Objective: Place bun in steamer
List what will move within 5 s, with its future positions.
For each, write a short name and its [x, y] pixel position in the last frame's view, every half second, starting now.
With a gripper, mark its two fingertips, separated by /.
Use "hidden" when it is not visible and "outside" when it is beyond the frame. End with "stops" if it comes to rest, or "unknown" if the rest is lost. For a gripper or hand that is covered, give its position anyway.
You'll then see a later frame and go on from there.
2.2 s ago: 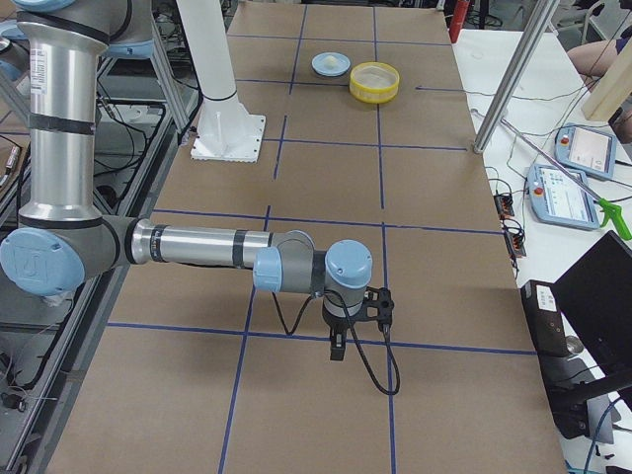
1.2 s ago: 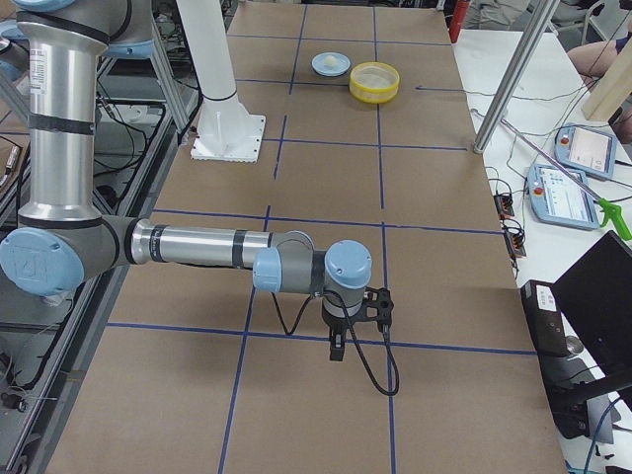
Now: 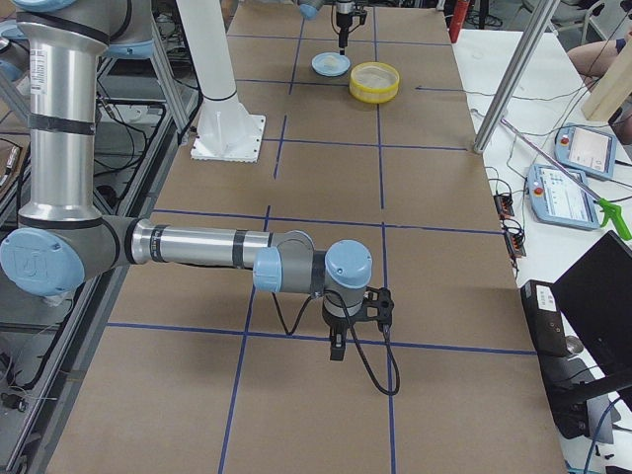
white bun: [330, 61] [330, 61] [330, 61] [330, 61] [330, 61] [330, 61] [332, 60] [345, 58] [367, 60] [375, 68] [378, 74]
right gripper: [342, 54]/[343, 48] [337, 58]/[338, 52] [333, 61]/[334, 56] [328, 65]/[330, 59] [328, 68]/[330, 61] [328, 68]/[330, 62] [331, 65]/[332, 60] [344, 62]/[345, 57] [367, 64]/[367, 59] [375, 72]/[375, 67] [378, 78]/[378, 73]

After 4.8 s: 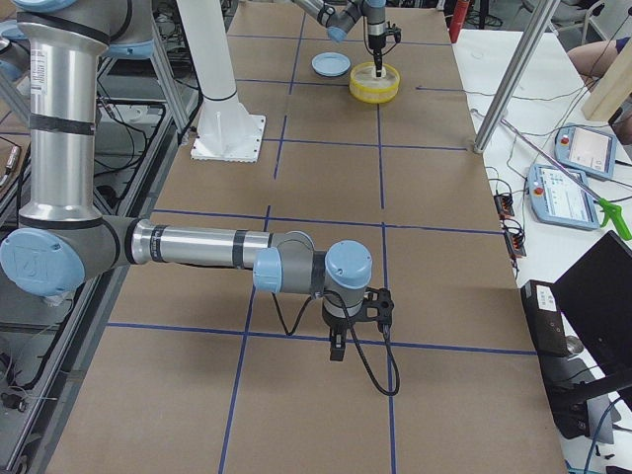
right gripper: [379, 77]/[379, 72] [376, 79]/[376, 74] [374, 82]/[374, 77] [372, 83]/[372, 77] [376, 68]/[376, 61] [382, 42]/[382, 37] outside outside outside outside outside

